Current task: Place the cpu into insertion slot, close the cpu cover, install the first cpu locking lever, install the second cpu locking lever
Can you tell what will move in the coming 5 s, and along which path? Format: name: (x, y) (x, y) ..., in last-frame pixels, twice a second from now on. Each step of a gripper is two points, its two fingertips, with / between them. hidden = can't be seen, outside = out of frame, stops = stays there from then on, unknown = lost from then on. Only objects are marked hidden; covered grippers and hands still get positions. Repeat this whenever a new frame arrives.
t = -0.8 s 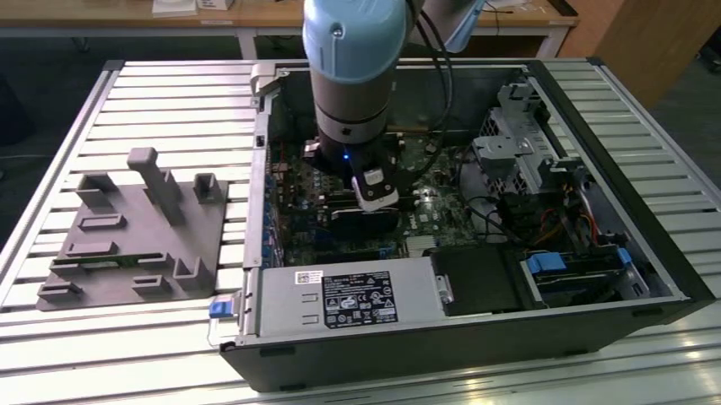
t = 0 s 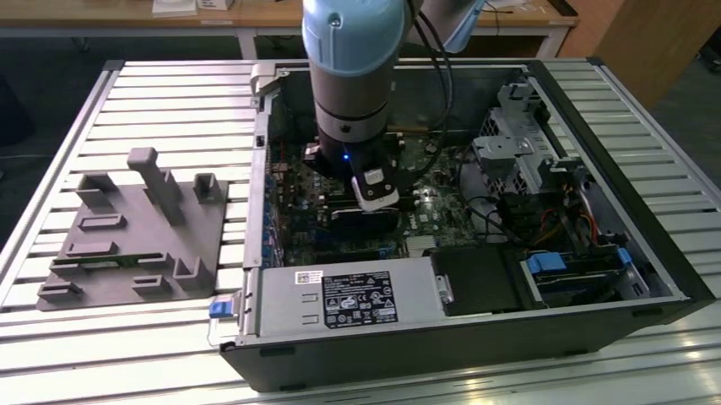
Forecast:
gripper: (354, 194)/(353, 194) (354, 192)/(353, 192) (357, 191)/(357, 191) (362, 188)/(362, 188) (366, 186)/(365, 186) (369, 185)/(368, 185) (371, 184)/(370, 183) (373, 181)/(372, 181) (374, 177)/(374, 177) stops

